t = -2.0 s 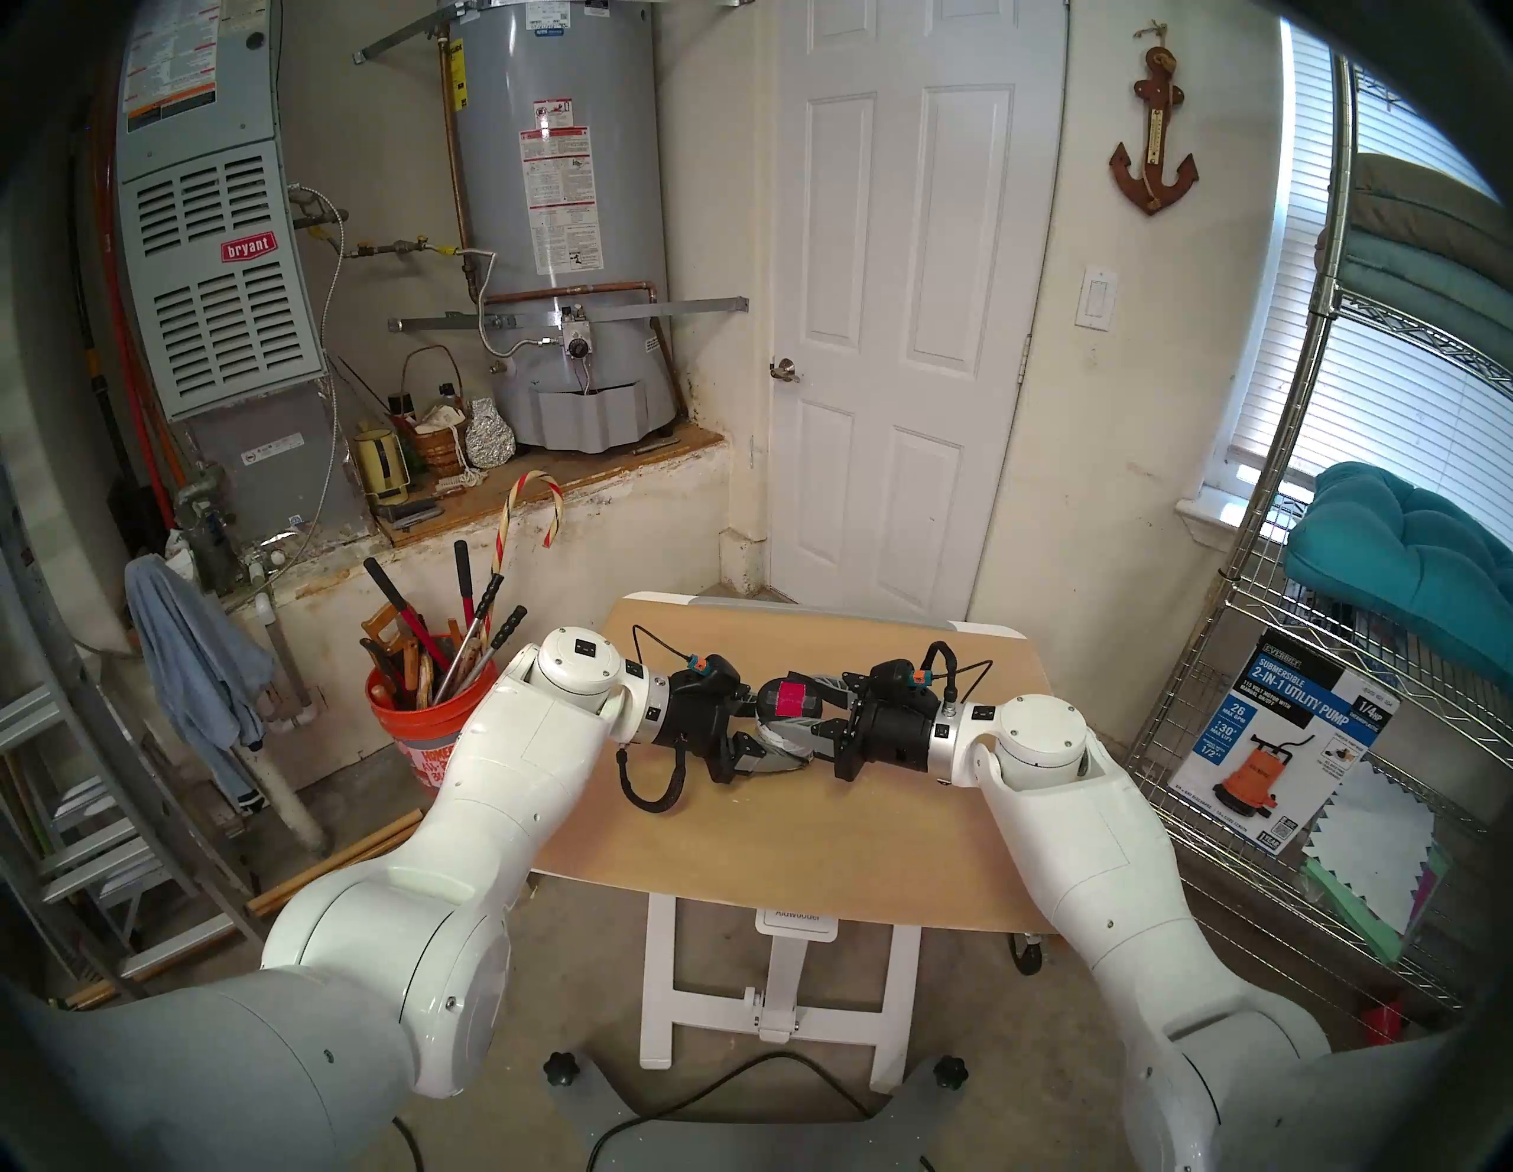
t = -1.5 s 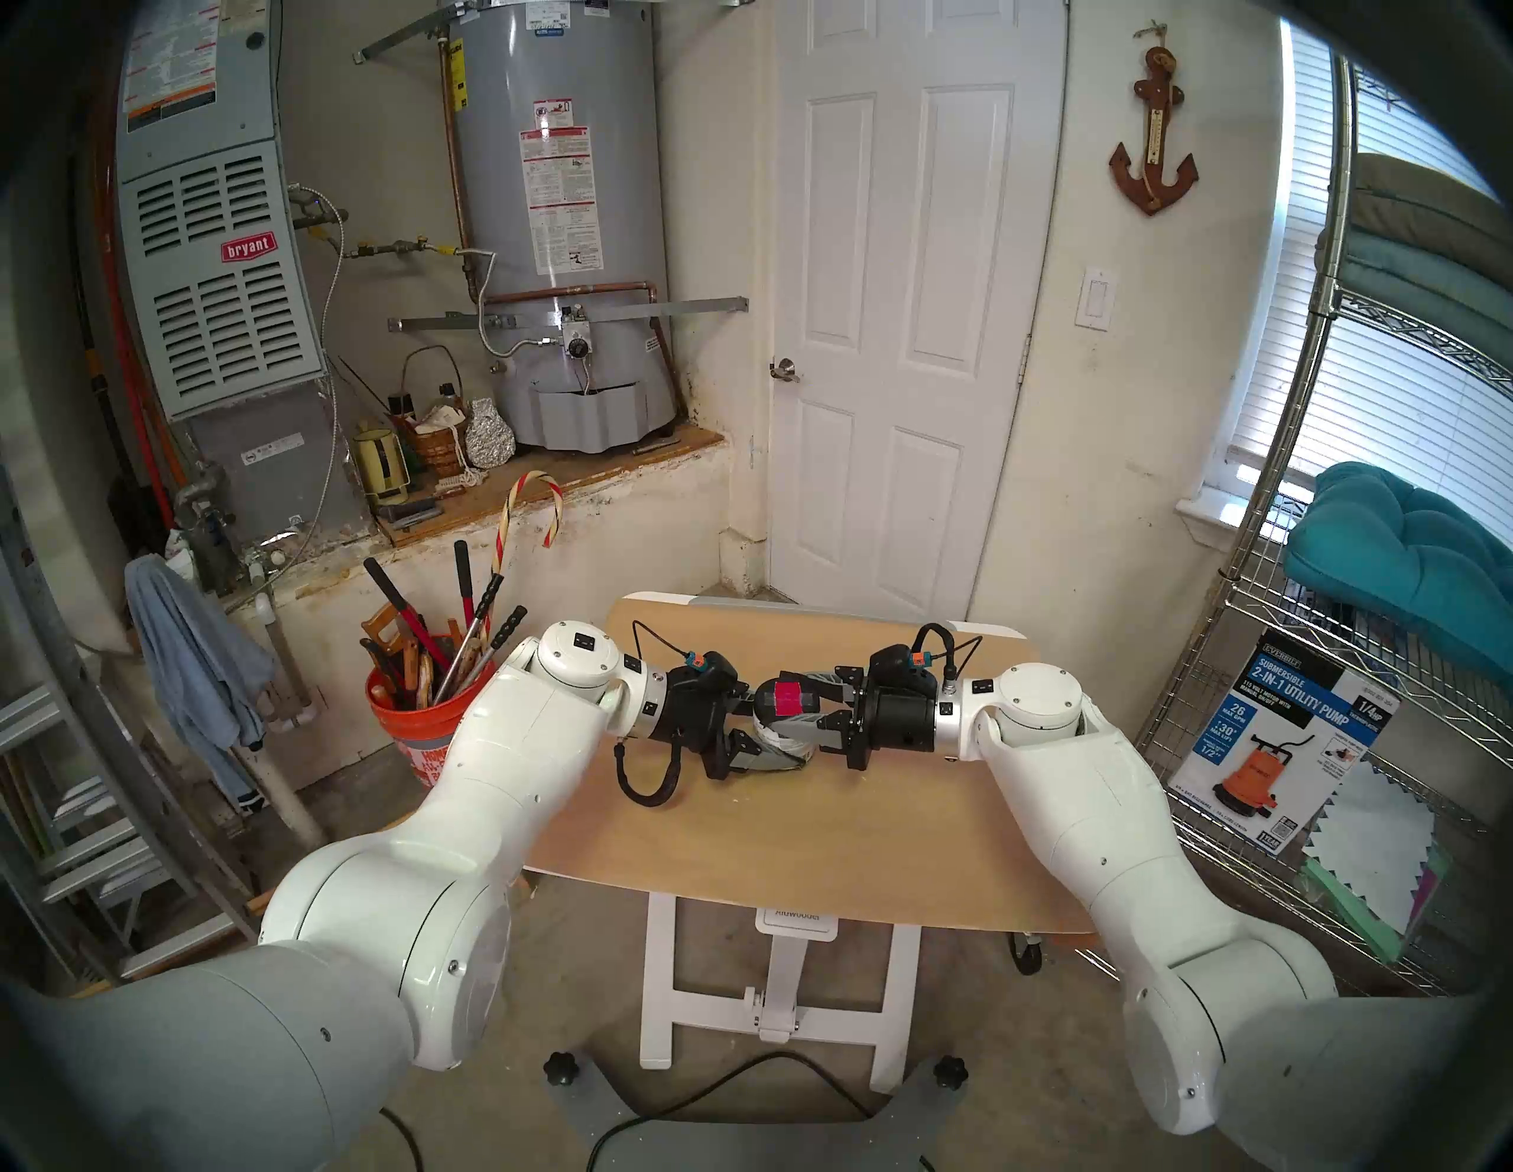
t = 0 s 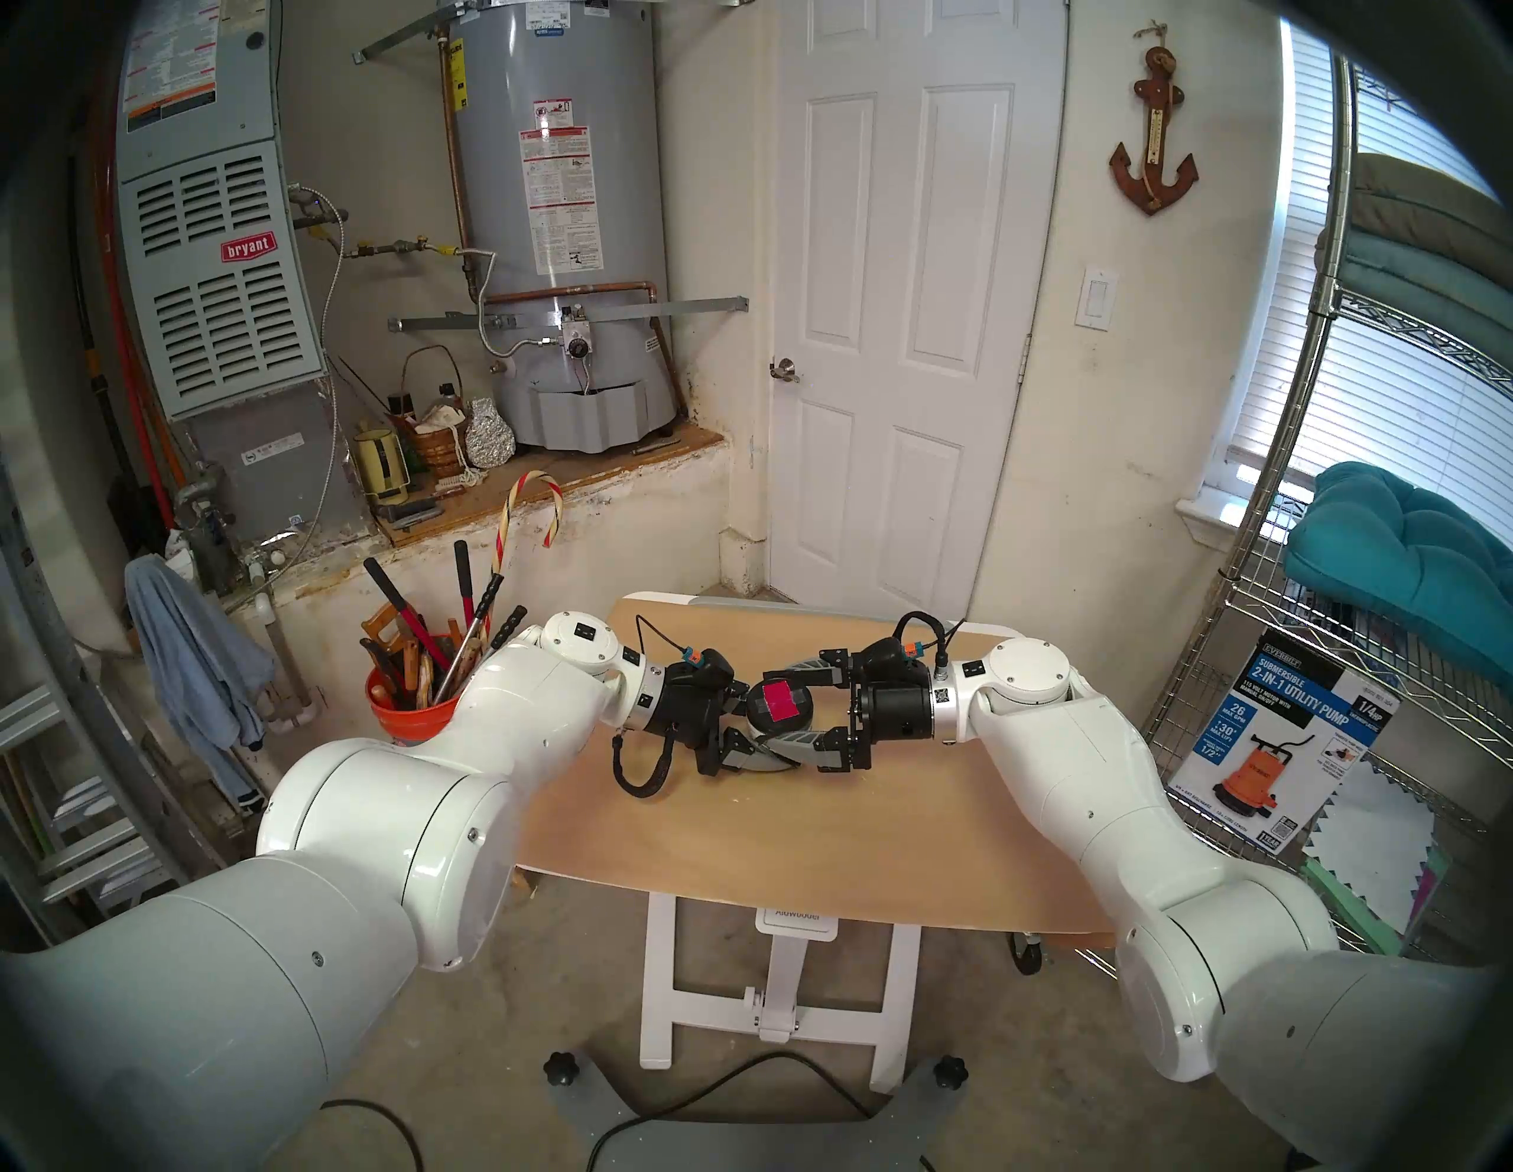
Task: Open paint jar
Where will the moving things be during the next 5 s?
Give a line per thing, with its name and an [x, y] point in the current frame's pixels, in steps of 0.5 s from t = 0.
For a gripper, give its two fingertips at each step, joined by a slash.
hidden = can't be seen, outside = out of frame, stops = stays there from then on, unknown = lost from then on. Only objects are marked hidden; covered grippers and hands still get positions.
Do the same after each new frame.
robot's right gripper: [768, 684]/[762, 736] [770, 680]/[760, 732] [770, 672]/[751, 720] [784, 654]/[759, 696] [827, 606]/[790, 638] [805, 640]/[762, 676] [809, 662]/[757, 701] [810, 682]/[753, 716] [800, 696]/[742, 730] [800, 688]/[743, 719] [797, 678]/[741, 708]

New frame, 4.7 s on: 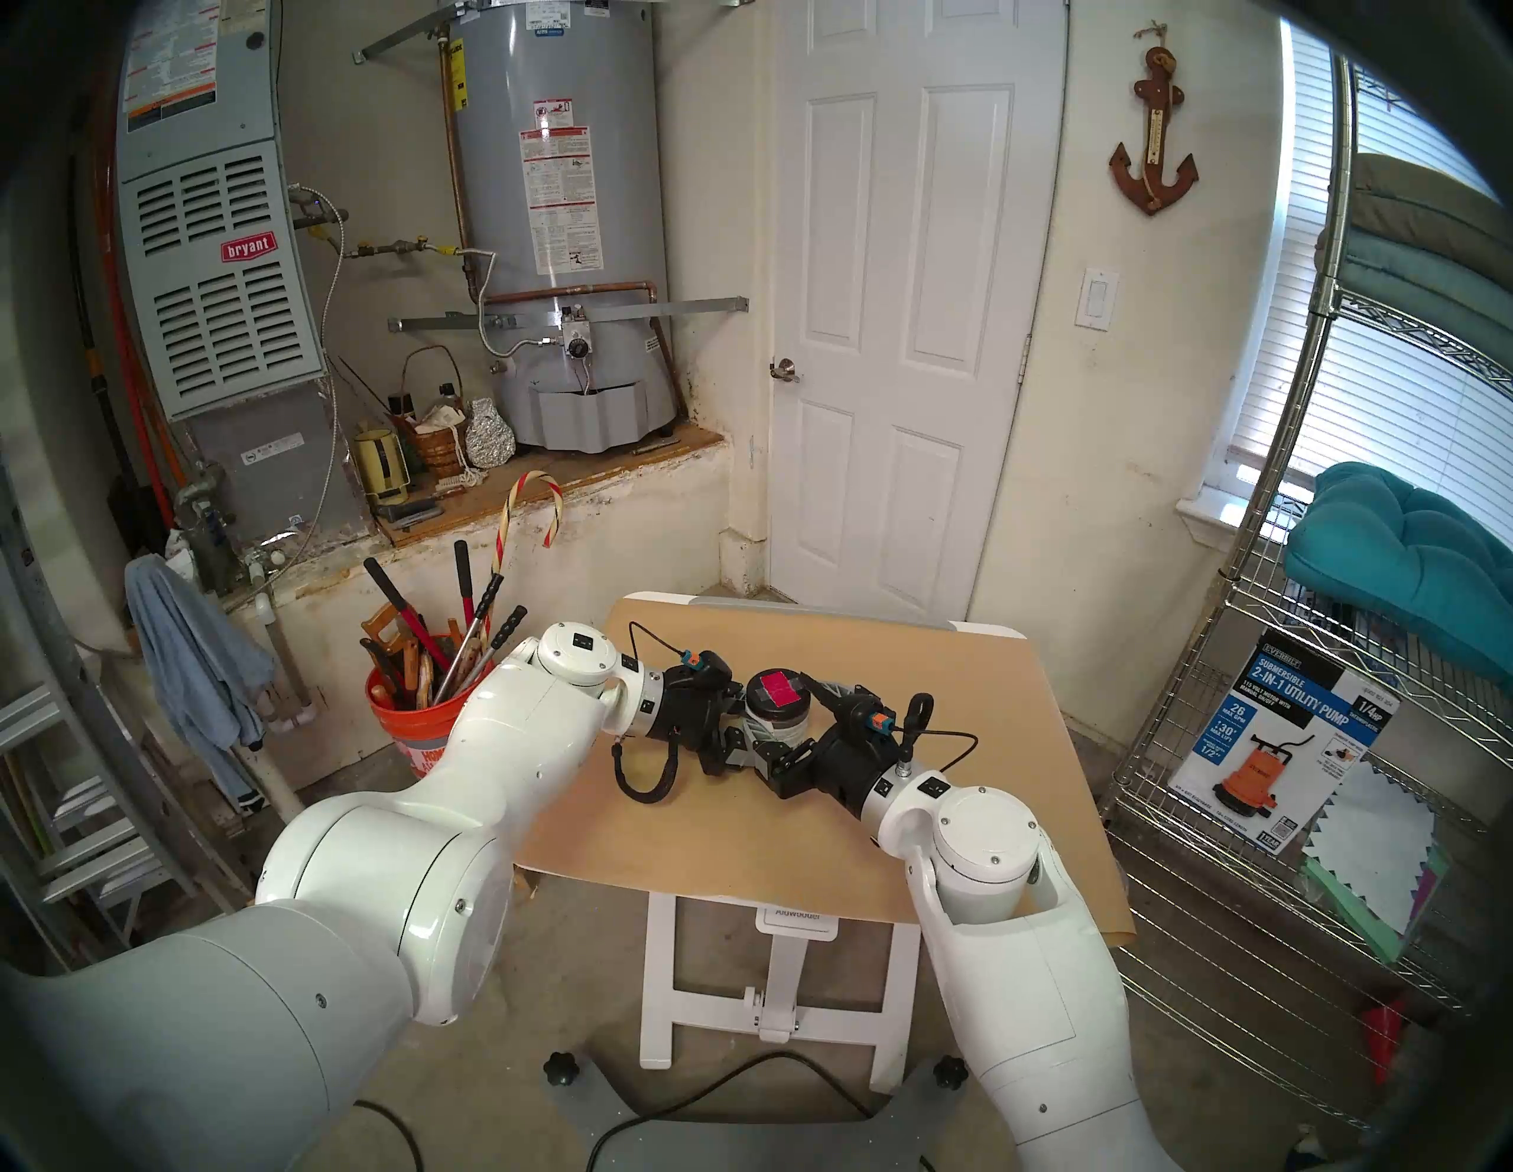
black lid with pink label: [778, 692] [777, 692] [776, 692] [775, 692] [775, 690] [777, 690] [779, 684] [781, 669] [783, 655] [813, 645] [837, 672]
robot's right gripper: [799, 683]/[742, 714] [797, 674]/[741, 704] [799, 670]/[744, 700] [795, 673]/[740, 701] [783, 676]/[750, 700] [778, 676]/[755, 702] [775, 676]/[758, 701] [775, 676]/[759, 700] [778, 644]/[762, 667] [808, 618]/[789, 637] [840, 661]/[821, 679]

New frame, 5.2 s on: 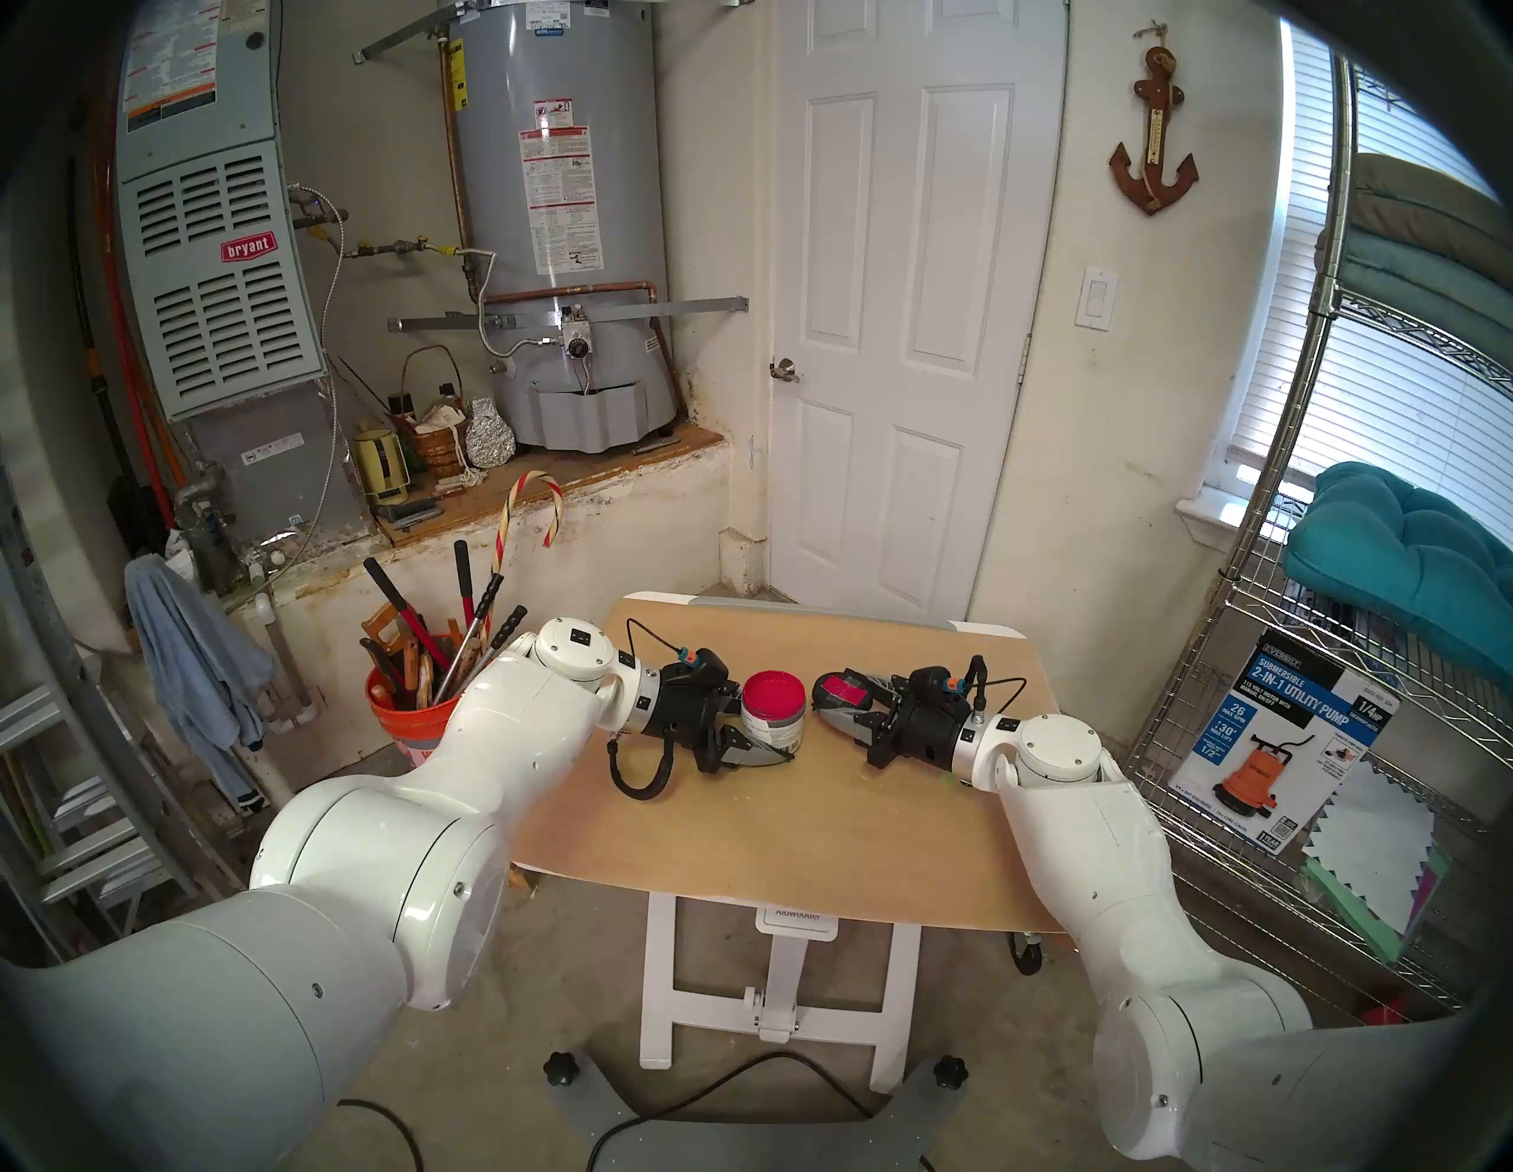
robot's left gripper: [774, 719]/[782, 748] [772, 718]/[781, 747] [773, 716]/[782, 749] [770, 719]/[780, 757] [768, 716]/[781, 761] [766, 718]/[779, 762] [759, 721]/[773, 765] [754, 723]/[768, 767] [744, 718]/[758, 763] [732, 725]/[745, 771] [710, 718]/[724, 765]

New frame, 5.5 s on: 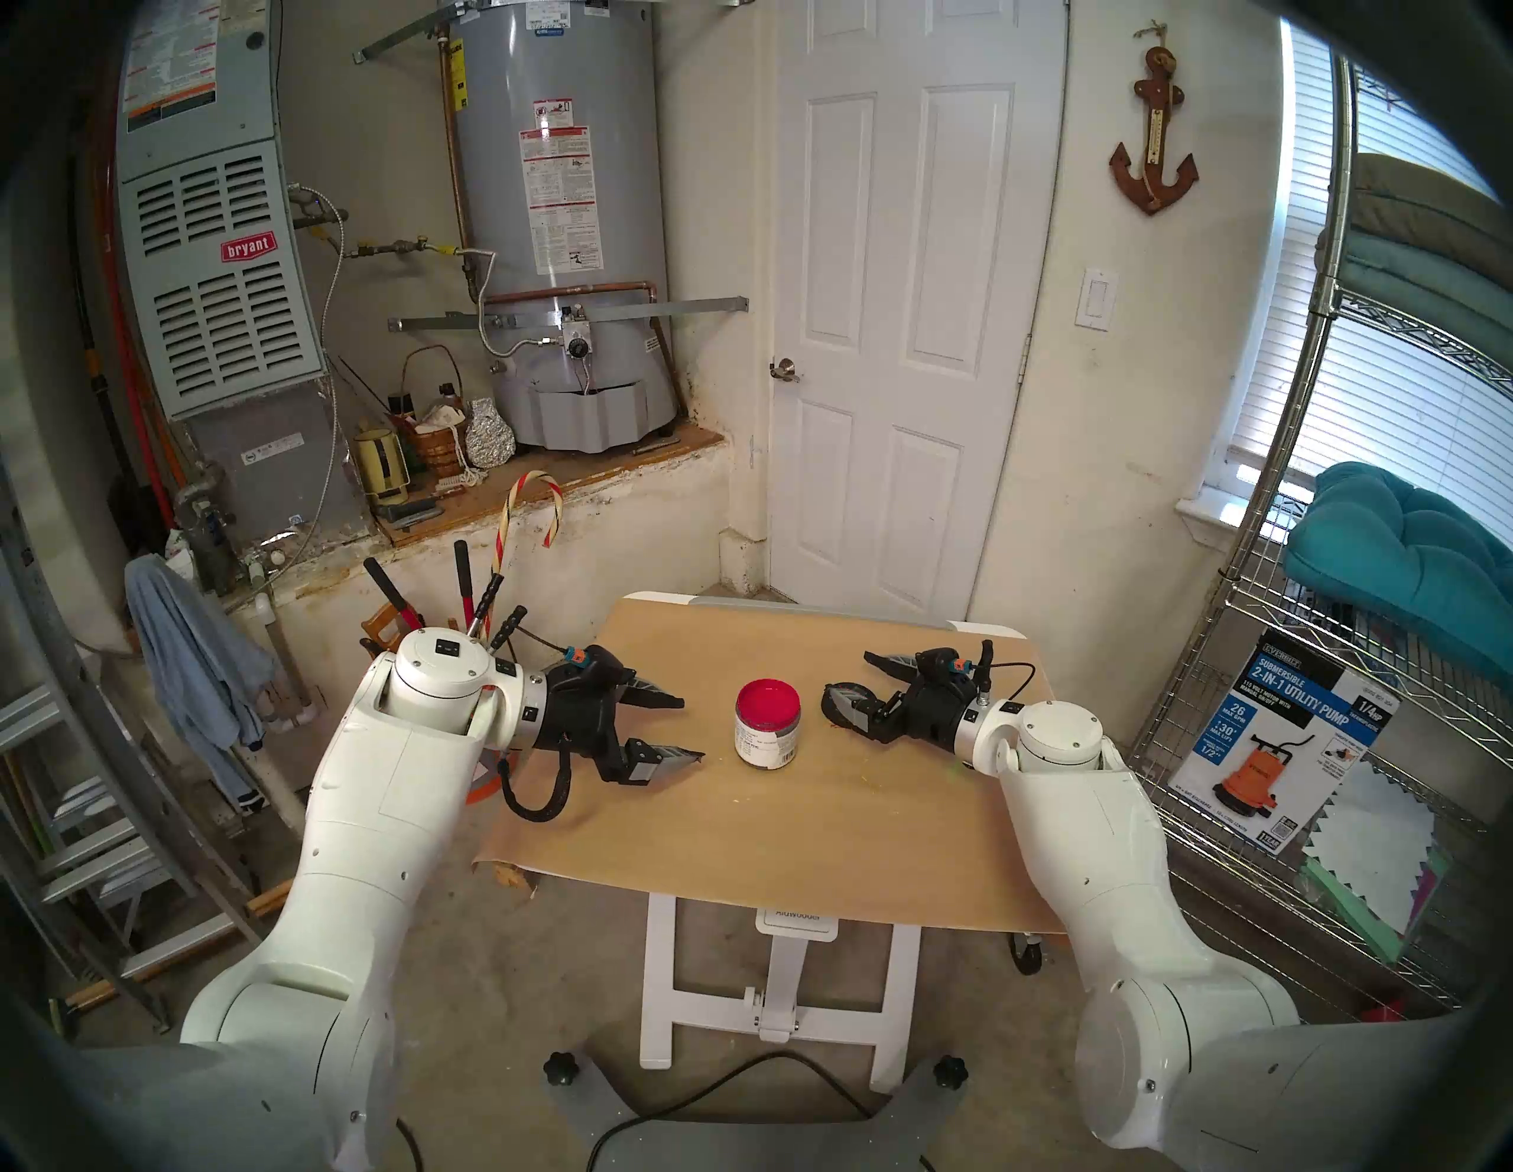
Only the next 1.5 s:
robot's left gripper: [681, 705]/[699, 752] [621, 639]/[654, 677] [619, 574]/[664, 601] [620, 526]/[674, 540]
robot's right gripper: [865, 660]/[828, 687] [888, 624]/[846, 645] [916, 588]/[869, 602] [951, 588]/[900, 593]

